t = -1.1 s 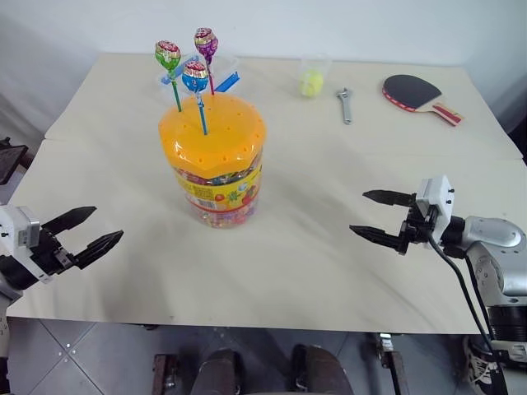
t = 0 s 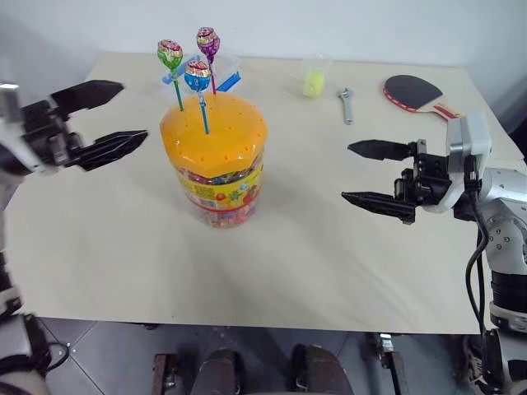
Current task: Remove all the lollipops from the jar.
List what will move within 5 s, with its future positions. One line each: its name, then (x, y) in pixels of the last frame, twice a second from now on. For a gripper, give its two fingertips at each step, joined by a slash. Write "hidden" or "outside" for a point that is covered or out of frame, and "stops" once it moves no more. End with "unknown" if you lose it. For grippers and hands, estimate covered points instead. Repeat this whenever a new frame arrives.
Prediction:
green lollipop: (172, 69) (167, 70) (161, 28) (83, 45) (41, 215) (34, 239) (32, 240) hidden hidden (25, 242) (29, 239)
blue lollipop: (199, 91) (195, 92) (189, 88) (184, 89) (192, 88) (190, 88) (186, 87) (171, 62) (157, 37) (110, 25) (103, 123)
left gripper: (124, 86)/(148, 132) (179, 75)/(192, 102) (177, 54)/(184, 63) (90, 51)/(96, 56) (48, 221)/(51, 226) (60, 199)/(70, 210) (128, 99)/(156, 135) (139, 66)/(161, 92) (151, 33)/(165, 49) (128, 27)/(135, 34) (119, 112)/(125, 118)
right gripper: (348, 147)/(341, 194) (348, 143)/(337, 191) (352, 141)/(339, 188) (352, 135)/(342, 184) (338, 133)/(332, 182) (336, 131)/(331, 179) (343, 125)/(337, 174) (348, 125)/(340, 174) (353, 125)/(343, 174) (356, 125)/(345, 174) (351, 128)/(345, 179)

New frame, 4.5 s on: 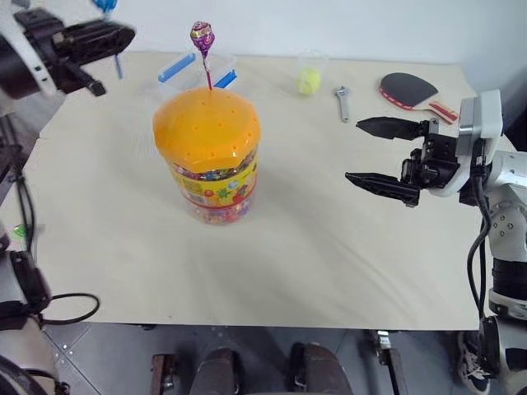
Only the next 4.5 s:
blue lollipop: (110, 25) (103, 123) (96, 221) hidden hidden hidden hidden (92, 239) stops
purple lollipop: (204, 50) (208, 50) (211, 49) (213, 48) (210, 47) (204, 37) (173, 16) (103, 106) (110, 178) (123, 186)
left gripper: (128, 27)/(135, 34) (119, 112)/(125, 118) (109, 196)/(114, 202) (143, 150)/(150, 158) (192, 83)/(201, 96) (219, 36)/(226, 45) (176, 16)/(184, 17) (112, 107)/(117, 113) (115, 156)/(128, 164) (120, 112)/(154, 125)
right gripper: (356, 125)/(345, 174) (351, 128)/(345, 179) (347, 131)/(344, 183) (352, 129)/(347, 182) (361, 126)/(352, 179) (368, 121)/(355, 176) (368, 114)/(356, 169) (359, 112)/(349, 166) (353, 113)/(345, 167) (356, 115)/(348, 169)

